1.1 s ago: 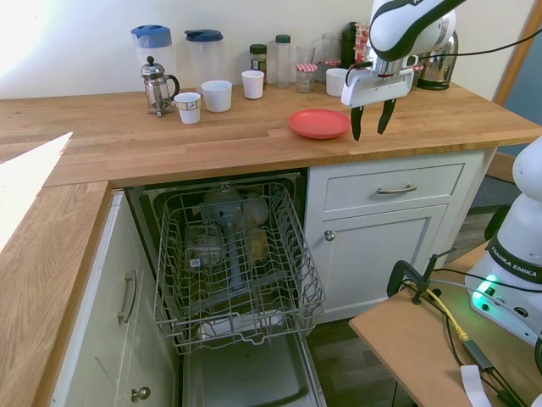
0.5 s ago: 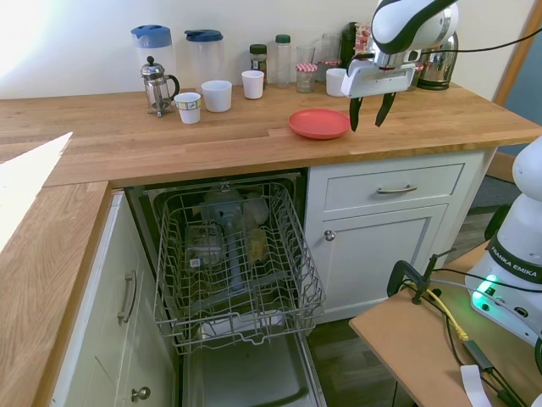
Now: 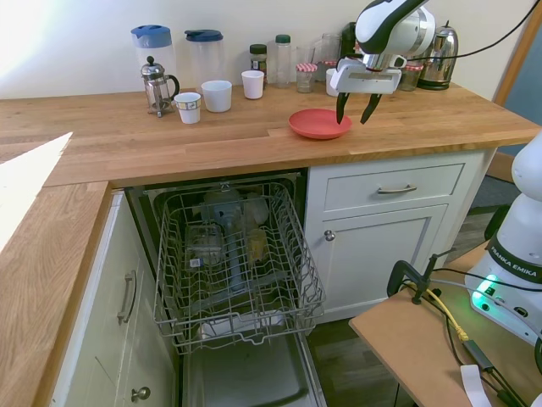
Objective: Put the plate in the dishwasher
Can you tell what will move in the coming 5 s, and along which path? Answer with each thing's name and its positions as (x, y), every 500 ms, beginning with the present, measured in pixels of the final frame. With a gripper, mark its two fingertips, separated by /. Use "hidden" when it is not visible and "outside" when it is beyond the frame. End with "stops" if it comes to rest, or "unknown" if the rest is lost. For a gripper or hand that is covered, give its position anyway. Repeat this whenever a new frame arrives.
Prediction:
red plate: (319, 124) (319, 124) (319, 124) (318, 124) (314, 124) (309, 121) (305, 118) (285, 111) (238, 133) (212, 169) (207, 199)
gripper: (364, 121)/(341, 123) (357, 118)/(335, 115) (353, 123)/(332, 119) (347, 123)/(327, 119) (342, 124)/(331, 121) (339, 123)/(335, 122) (333, 114)/(333, 114) (313, 97)/(313, 97) (268, 105)/(268, 105) (232, 132)/(232, 132) (221, 170)/(221, 170)

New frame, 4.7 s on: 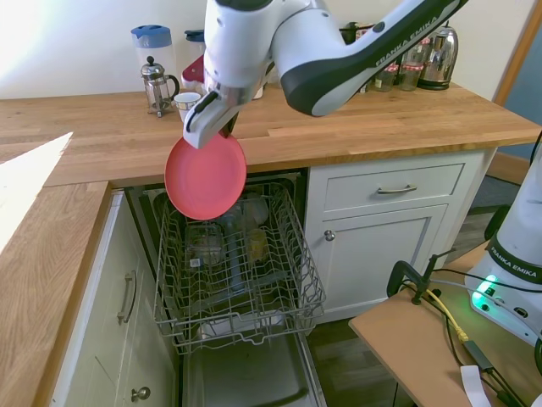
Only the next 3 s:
red plate: (205, 174) (208, 212) (223, 243) (235, 272) (230, 290) (226, 298) (220, 302)
gripper: (224, 138)/(224, 138) (218, 174)/(218, 174) (220, 199)/(220, 199) (218, 241)/(218, 241) (211, 267)/(211, 267) (205, 269)/(205, 269) (199, 253)/(198, 265)

